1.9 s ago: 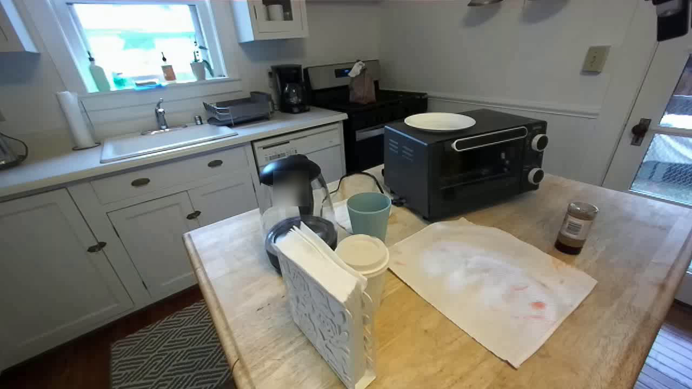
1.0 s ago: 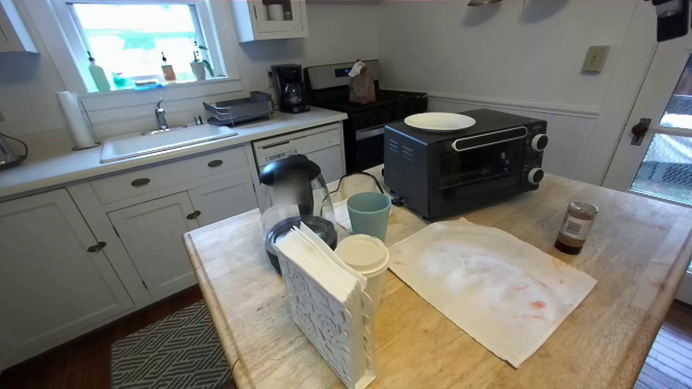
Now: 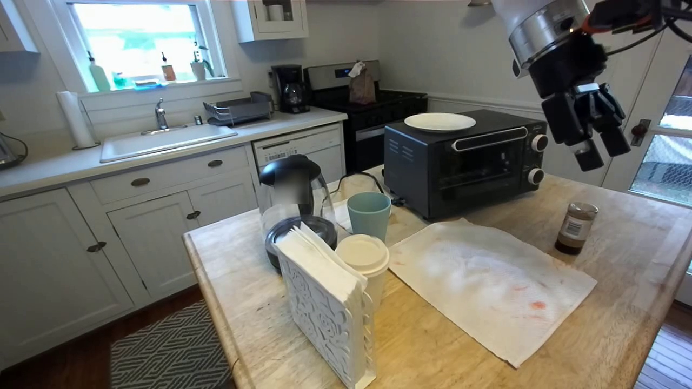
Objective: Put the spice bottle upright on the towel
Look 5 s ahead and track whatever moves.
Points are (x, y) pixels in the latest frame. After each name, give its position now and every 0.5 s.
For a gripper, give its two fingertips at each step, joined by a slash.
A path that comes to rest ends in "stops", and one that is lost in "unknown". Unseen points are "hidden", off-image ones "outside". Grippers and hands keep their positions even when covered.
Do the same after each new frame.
spice bottle with black cap: (575, 228) (575, 228) (575, 228) (575, 228) (575, 228) (575, 228) (574, 228) (565, 222) (555, 215) (540, 221) (548, 226)
gripper: (621, 153)/(595, 168) (624, 154)/(584, 170) (611, 178)/(566, 188) (608, 191)/(561, 199) (608, 203)/(558, 210) (604, 207)/(555, 212) (593, 215)/(556, 218) (584, 219)/(557, 221) (573, 205)/(545, 207) (552, 218)/(524, 218) (555, 222)/(509, 220)

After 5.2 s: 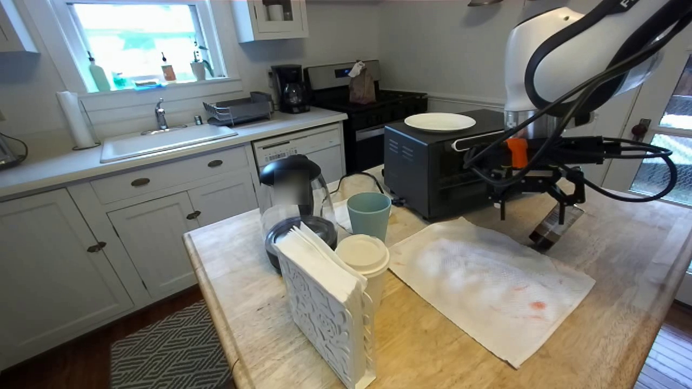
spice bottle with black cap: (556, 226) (575, 236) (575, 236) (575, 236) (575, 236) (571, 233) (565, 228) (558, 223) (564, 225) (573, 229) (574, 235)
gripper: (558, 221)/(505, 218) (562, 221)/(510, 217) (591, 217)/(537, 213) (577, 222)/(528, 213) (580, 240)/(532, 229) (579, 243)/(543, 234) (576, 243)/(551, 238) (569, 238)/(543, 232) (586, 233)/(555, 229) (599, 240)/(566, 236) (593, 248)/(558, 242)

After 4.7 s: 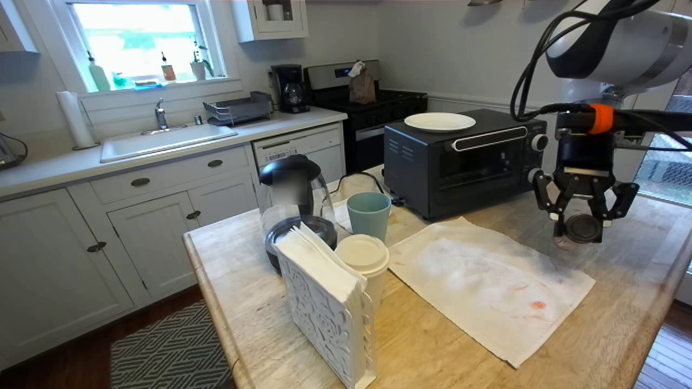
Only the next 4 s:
spice bottle with black cap: (576, 230) (574, 237) (582, 249) (579, 264) (571, 264) (564, 264) (558, 264) stops
gripper: (596, 243)/(562, 238) (593, 248)/(558, 242) (610, 261)/(574, 255) (603, 270)/(567, 264) (585, 269)/(550, 261) (586, 267)/(537, 255) (597, 249)/(537, 234) (622, 217)/(560, 207) (609, 205)/(552, 192)

